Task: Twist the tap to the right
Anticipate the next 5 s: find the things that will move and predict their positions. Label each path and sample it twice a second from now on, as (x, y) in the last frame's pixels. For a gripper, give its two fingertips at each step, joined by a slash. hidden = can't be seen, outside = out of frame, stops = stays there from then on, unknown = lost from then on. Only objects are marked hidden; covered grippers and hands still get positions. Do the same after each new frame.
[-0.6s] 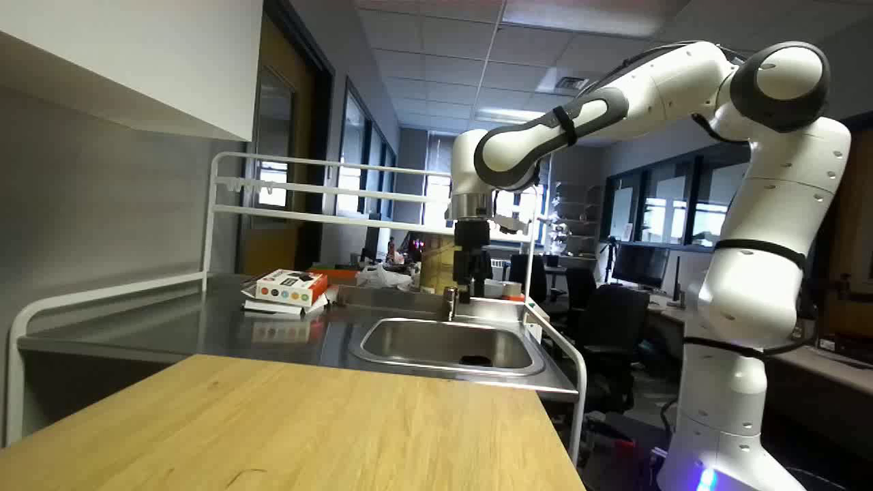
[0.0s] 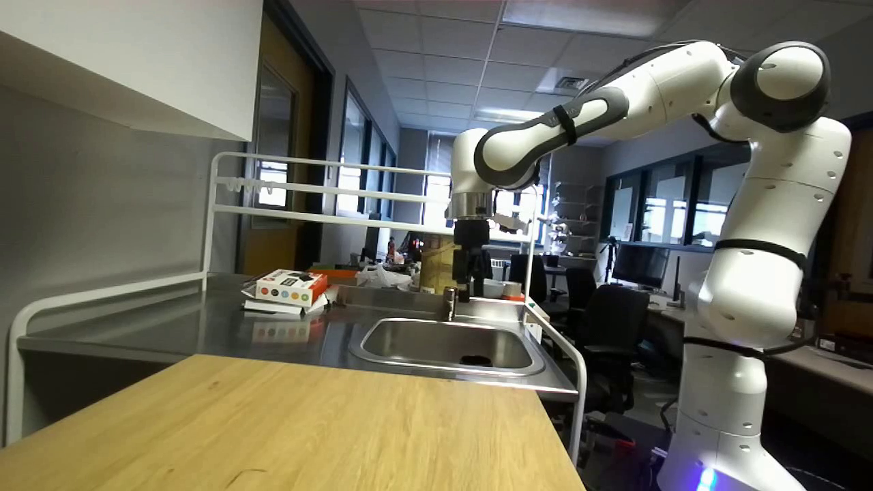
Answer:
gripper: (477, 294)/(464, 299) (478, 295)/(464, 301) (473, 285)/(453, 289) (465, 270)/(439, 271) (458, 277)/(429, 278) (455, 291)/(426, 292) (457, 301)/(429, 302) (451, 306)/(440, 307) (447, 308)/(446, 308) (452, 311)/(452, 311) (461, 315)/(460, 315)

